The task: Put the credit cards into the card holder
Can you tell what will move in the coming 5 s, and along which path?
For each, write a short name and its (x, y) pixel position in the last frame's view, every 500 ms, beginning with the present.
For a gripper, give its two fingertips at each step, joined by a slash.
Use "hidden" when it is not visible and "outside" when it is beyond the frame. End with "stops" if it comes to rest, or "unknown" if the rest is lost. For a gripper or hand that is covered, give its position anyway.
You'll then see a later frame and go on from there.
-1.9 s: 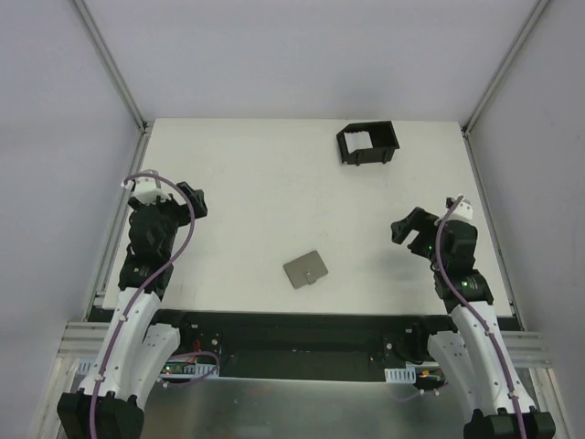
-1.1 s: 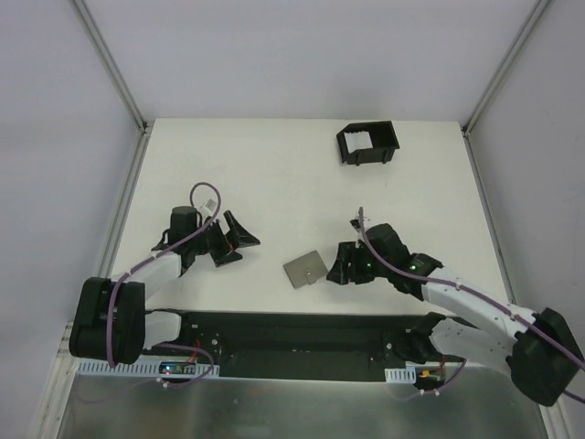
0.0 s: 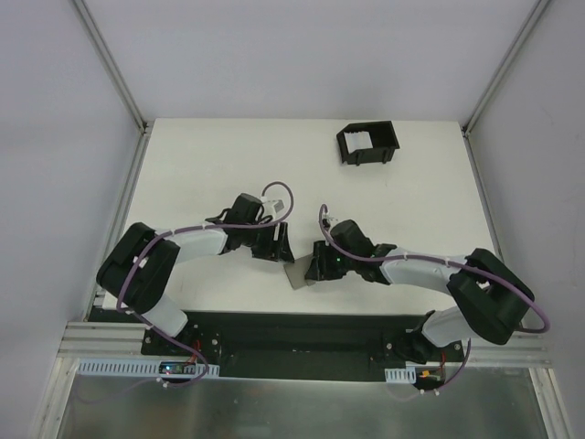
grey card holder wallet: (305, 270) (304, 272) (303, 275) (302, 277) (298, 278) (292, 274) stops
robot's left gripper: (281, 259)/(295, 260) (294, 265)/(295, 265) (294, 263)/(295, 263) (290, 266)/(291, 265) (284, 269)/(285, 269) (276, 267)/(278, 267) (261, 264)/(280, 262) (252, 245)/(280, 245) (241, 226)/(272, 223) (230, 217)/(260, 213) (233, 218)/(262, 214)
robot's right gripper: (306, 277)/(313, 276) (305, 279)/(307, 279) (303, 280)/(303, 280) (303, 299)/(307, 296) (305, 299)/(310, 296) (314, 295)/(317, 294) (318, 276)/(327, 272) (351, 239)/(371, 242) (385, 150)/(405, 165) (378, 146)/(395, 160) (376, 148)/(392, 161)

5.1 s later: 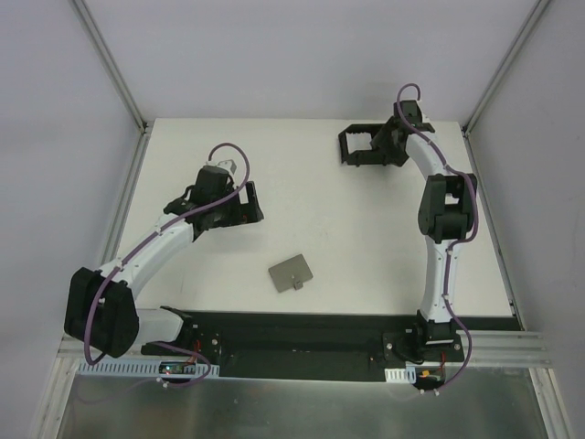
black bin with white cards: (368, 145) (367, 155) (361, 172) (353, 187) (346, 202) (343, 209) stops
robot's left gripper: (234, 219)/(264, 215) (237, 220)/(266, 216) (238, 223)/(267, 218) (241, 232)/(269, 227) (241, 240)/(269, 234) (245, 243)/(272, 239) (246, 255)/(273, 253) stops
robot's right gripper: (377, 149)/(392, 161) (375, 162)/(388, 172) (360, 191)/(374, 201) (349, 218)/(364, 230) (347, 201)/(369, 213) (332, 238)/(352, 245) (288, 268)/(306, 273) (289, 277)/(304, 281) (297, 286)/(302, 288) (308, 284)/(308, 284) (319, 271)/(324, 269)

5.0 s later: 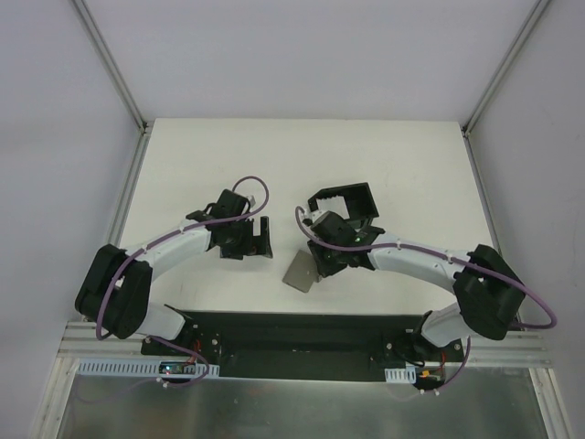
robot's left gripper: (245, 256)/(273, 254) (246, 255)/(274, 253) (247, 255)/(274, 253) (248, 255)/(275, 253) (242, 250)/(270, 248) (238, 253)/(267, 251) (237, 255)/(266, 253) (238, 246)/(267, 242) (260, 227)/(285, 218) (272, 226)/(294, 218) (281, 225)/(301, 218)
robot's right gripper: (320, 271)/(324, 269) (327, 286)/(331, 284) (321, 290)/(325, 290) (321, 287)/(321, 287) (325, 281)/(325, 281) (329, 281)/(329, 281) (321, 279)/(327, 271) (334, 232)/(360, 220) (335, 207)/(362, 206) (329, 204)/(355, 206) (321, 205)/(345, 208)

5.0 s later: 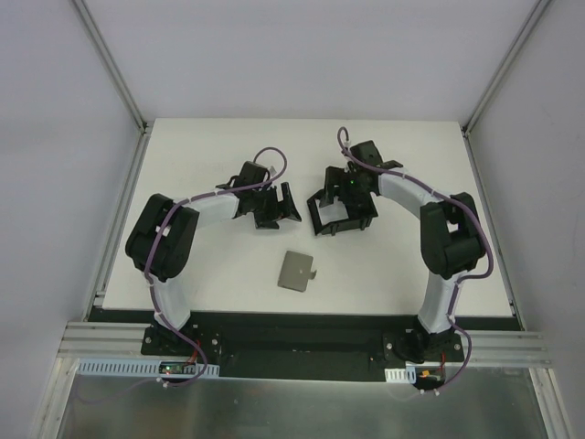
black bin with white cards: (342, 209) (336, 210) (333, 211) stops
black credit card: hidden hidden hidden hidden (345, 207) (342, 208) (336, 219) (325, 239) (318, 255) (318, 265) (314, 267)
robot's left gripper: (281, 225)/(302, 218) (285, 226)/(304, 218) (285, 226)/(304, 219) (287, 225)/(305, 218) (287, 225)/(305, 218) (287, 225)/(305, 218) (278, 230)/(297, 225) (255, 227)/(282, 224) (241, 233)/(268, 230) (247, 247)/(271, 245) (257, 261)/(272, 260)
robot's right gripper: (321, 205)/(344, 208) (325, 205)/(339, 207) (329, 205)/(335, 206) (332, 204)/(334, 204) (338, 206)/(339, 206) (340, 213)/(341, 213) (341, 207)/(341, 207) (340, 210)/(340, 210) (308, 259)/(308, 259) (321, 266)/(321, 266) (317, 267)/(317, 267)

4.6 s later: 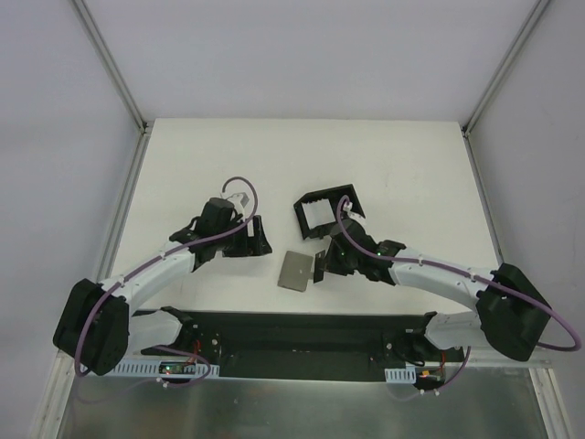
grey card holder wallet: (295, 271) (293, 270) (288, 270) (283, 271) (279, 272) (275, 272) (272, 272) stops
black credit card: (319, 266) (313, 267) (305, 266) (298, 265) (290, 264) (284, 266) (281, 268) stops
robot's left gripper: (251, 250)/(272, 249) (258, 265)/(273, 265) (263, 266)/(278, 266) (265, 257)/(285, 257) (268, 255)/(288, 256) (268, 257)/(288, 258) (268, 260)/(285, 260) (272, 260)/(276, 260) (271, 260)/(272, 260) (266, 256)/(266, 256) (251, 266)/(256, 266)
robot's right gripper: (321, 266)/(321, 266) (315, 267)/(315, 267) (310, 267)/(310, 267) (300, 265)/(300, 265) (290, 264)/(290, 264) (283, 266)/(283, 266) (281, 268)/(281, 268) (279, 267)/(279, 267) (280, 268)/(280, 268) (293, 276)/(293, 276) (282, 269)/(282, 269)

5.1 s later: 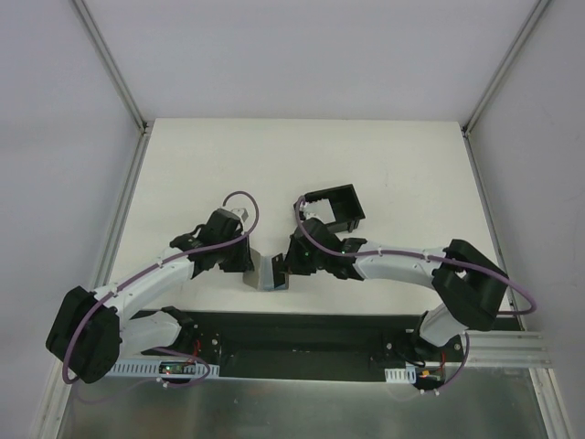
black credit card: (278, 271) (287, 271) (294, 271) (292, 271) (295, 271) (298, 272) (297, 273) (299, 271) (298, 270) (293, 270) (293, 267)
robot's right gripper: (281, 269)/(281, 269) (289, 268)/(289, 268) (297, 270)/(297, 270) (293, 270)/(293, 270) (298, 271)/(298, 271) (300, 271)/(300, 271) (298, 272)/(298, 272) (303, 270)/(303, 270) (299, 270)/(299, 270) (291, 272)/(291, 272) (299, 268)/(299, 268)

